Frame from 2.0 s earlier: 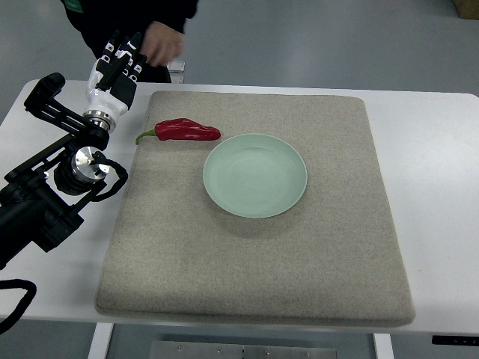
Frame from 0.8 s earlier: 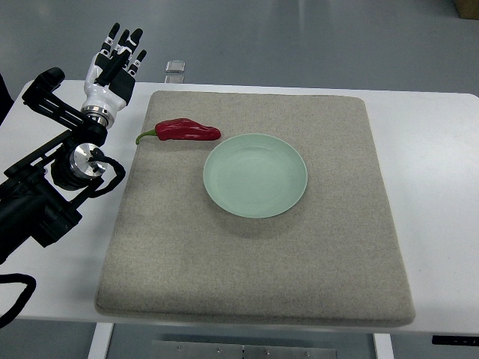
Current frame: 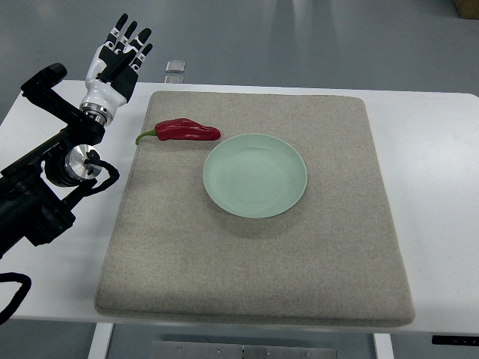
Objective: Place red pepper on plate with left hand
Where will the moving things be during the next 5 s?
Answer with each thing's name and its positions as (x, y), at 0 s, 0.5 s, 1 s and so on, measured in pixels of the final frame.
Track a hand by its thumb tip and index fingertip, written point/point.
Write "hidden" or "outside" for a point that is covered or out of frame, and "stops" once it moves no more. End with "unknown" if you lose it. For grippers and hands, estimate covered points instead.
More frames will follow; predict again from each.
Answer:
left robot hand: (149, 29)/(126, 14) (185, 70)/(161, 21) (190, 99)/(175, 41) (188, 119)/(183, 61) (183, 131)/(189, 81) (177, 137)/(189, 94) (177, 139)/(191, 103) (173, 138)/(185, 110) (178, 139)/(189, 115) (180, 138)/(190, 119) (181, 138)/(190, 120)

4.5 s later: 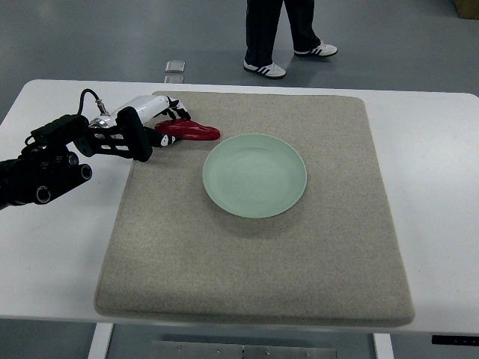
red pepper: (184, 130) (184, 130) (184, 131) (204, 122) (246, 136) (258, 166) (254, 171) (258, 165) stops
left robot hand: (180, 138)/(190, 119) (181, 138)/(190, 120) (182, 137)/(189, 120) (201, 128)/(210, 111) (242, 142)/(255, 125) (253, 171)/(269, 157) (248, 178)/(268, 160) (248, 177)/(281, 140) (229, 116)/(237, 76) (184, 33)/(147, 5) (170, 33)/(132, 15)

